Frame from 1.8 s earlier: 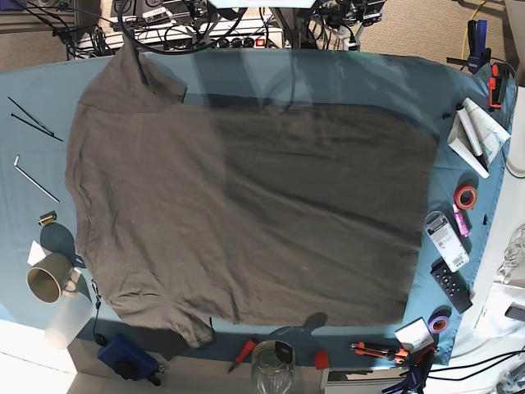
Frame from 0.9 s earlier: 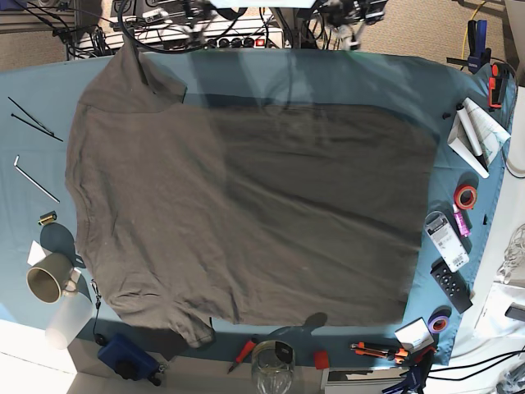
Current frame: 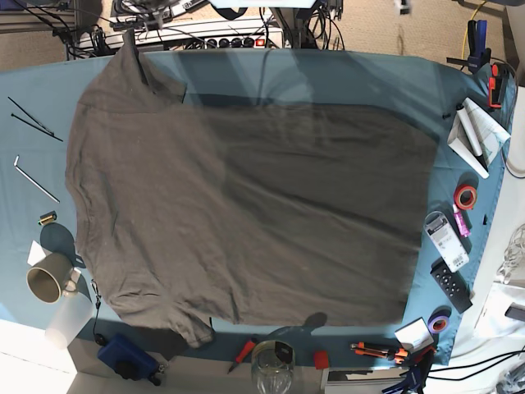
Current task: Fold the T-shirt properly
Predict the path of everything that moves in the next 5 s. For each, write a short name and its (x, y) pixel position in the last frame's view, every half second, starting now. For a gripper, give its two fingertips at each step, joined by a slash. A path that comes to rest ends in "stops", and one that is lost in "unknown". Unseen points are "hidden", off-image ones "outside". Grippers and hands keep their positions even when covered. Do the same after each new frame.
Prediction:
robot's left gripper: outside outside (423, 1)/(422, 1) (437, 29)/(436, 29) (442, 46)/(441, 46) (442, 46)/(441, 46) (450, 51)/(434, 49) (448, 80)/(432, 79) (447, 80)/(431, 78) (455, 85)/(424, 82) (451, 125)/(421, 125)
robot's right gripper: outside outside (144, 5)/(144, 5) (134, 43)/(134, 43) (95, 79)/(95, 79) (180, 66)/(180, 66) (150, 67)/(137, 69) (118, 80)/(107, 81) (92, 74)/(87, 72) (99, 61)/(91, 59) (98, 61)/(90, 59)

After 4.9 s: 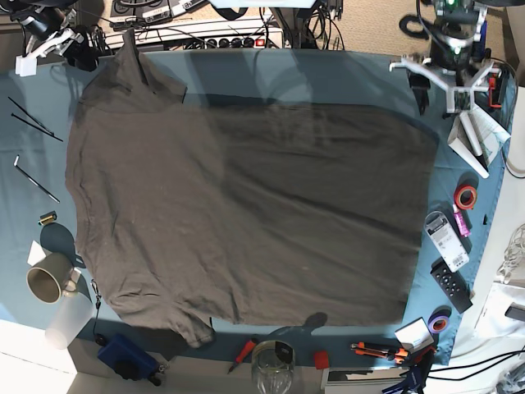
robot's left gripper: (452, 120)/(422, 119) (433, 127)/(408, 130) (426, 134)/(403, 138) (426, 136)/(403, 140) (426, 136)/(403, 140) (426, 136)/(403, 140) (426, 137)/(404, 141) (430, 132)/(413, 138) (410, 141)/(398, 147) (404, 141)/(402, 142) (406, 129)/(404, 129)
robot's right gripper: (98, 62)/(90, 60) (98, 61)/(90, 59) (95, 64)/(87, 61) (94, 62)/(86, 60) (114, 66)/(105, 63) (128, 78)/(121, 75) (137, 81)/(131, 78) (137, 79)/(131, 76) (136, 78)/(129, 75) (131, 76)/(130, 76) (107, 75)/(106, 75)

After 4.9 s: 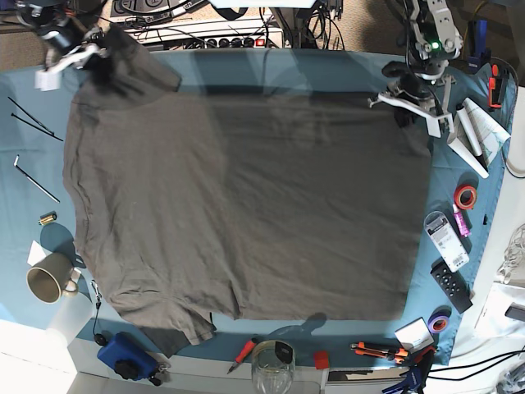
dark grey T-shirt: (235, 199) (234, 186) (233, 172) (233, 182) (233, 190) (233, 196) (234, 193) (234, 198) (236, 204) stops
robot's left gripper: (405, 129)/(403, 130) (410, 112)/(408, 112) (410, 99)/(409, 100) (413, 114)/(412, 115) (415, 133)/(413, 134) (425, 150)/(423, 150) (426, 132)/(424, 132) (433, 132)/(431, 133) (433, 145)/(432, 145) (428, 148)/(426, 149) (429, 160)/(427, 160)
robot's right gripper: (111, 74)/(110, 74) (110, 51)/(110, 51) (84, 50)/(84, 50) (72, 76)/(72, 76) (56, 98)/(56, 98) (53, 106)/(52, 106) (55, 106)/(54, 106) (56, 117)/(55, 117) (77, 134)/(76, 134) (50, 116)/(50, 116) (49, 124)/(49, 124)

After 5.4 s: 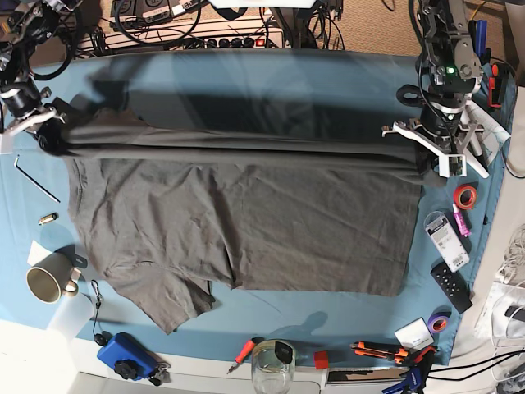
robot's left gripper: (431, 174)/(429, 175) (426, 200)/(425, 200) (422, 220)/(420, 220) (413, 219)/(412, 219) (406, 225)/(404, 225) (416, 228)/(406, 228) (424, 225)/(413, 226) (432, 222)/(407, 223) (427, 222)/(401, 223) (423, 200)/(398, 203) (425, 198)/(401, 203)
robot's right gripper: (55, 138)/(54, 138) (66, 164)/(65, 164) (62, 171)/(62, 170) (69, 183)/(68, 182) (69, 182)/(68, 181) (69, 193)/(60, 189) (58, 200)/(49, 196) (57, 205)/(48, 201) (61, 194)/(51, 189) (64, 187)/(54, 182) (64, 166)/(55, 160)

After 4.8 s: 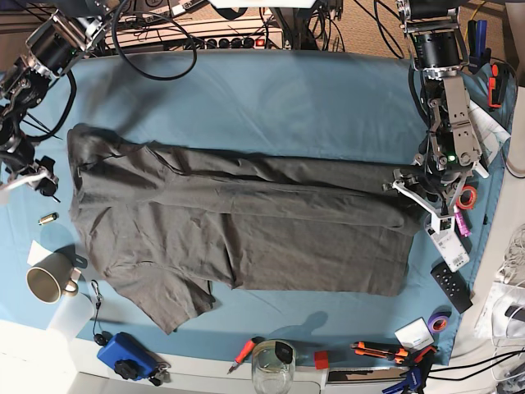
dark grey T-shirt: (230, 222) (230, 222) (230, 222) (230, 222) (231, 222) (232, 221) (232, 213) (231, 207) stops
robot's left gripper: (425, 198)/(402, 202) (423, 199)/(400, 204) (422, 202)/(398, 207) (413, 198)/(409, 199) (408, 196)/(406, 196) (408, 185)/(406, 185) (408, 163)/(406, 163) (412, 156)/(410, 156) stops
robot's right gripper: (58, 185)/(48, 180) (68, 164)/(59, 158) (89, 158)/(81, 152) (95, 163)/(87, 158) (90, 160)/(89, 159) (83, 154)/(82, 154) (72, 125)/(72, 124) (61, 136)/(60, 136) (50, 145)/(48, 144) (46, 146)/(35, 140) (43, 149)/(33, 143)

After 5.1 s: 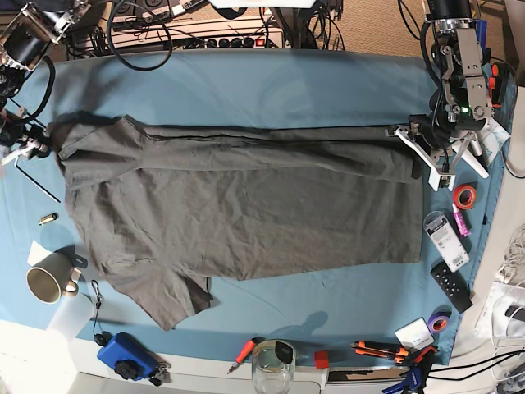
dark grey T-shirt: (231, 204) (231, 204) (231, 204) (231, 203) (231, 199) (231, 199) (231, 199) (231, 199) (231, 199) (226, 172) (231, 151)
robot's left gripper: (411, 157)/(409, 157) (411, 157)/(409, 157) (411, 157)/(409, 157) (410, 155)/(409, 155) (408, 141)/(406, 140) (408, 141)/(406, 141) (408, 141)/(406, 141) (405, 142)/(404, 142) (407, 139)/(405, 139) (419, 129)/(417, 129) (426, 112)/(424, 111)
robot's right gripper: (51, 147)/(41, 142) (56, 145)/(47, 139) (62, 139)/(50, 132) (27, 174)/(17, 165) (55, 155)/(43, 147) (69, 149)/(58, 140) (74, 145)/(72, 143) (70, 143)/(68, 142) (70, 141)/(69, 140) (44, 114)/(43, 113) (49, 88)/(48, 87)

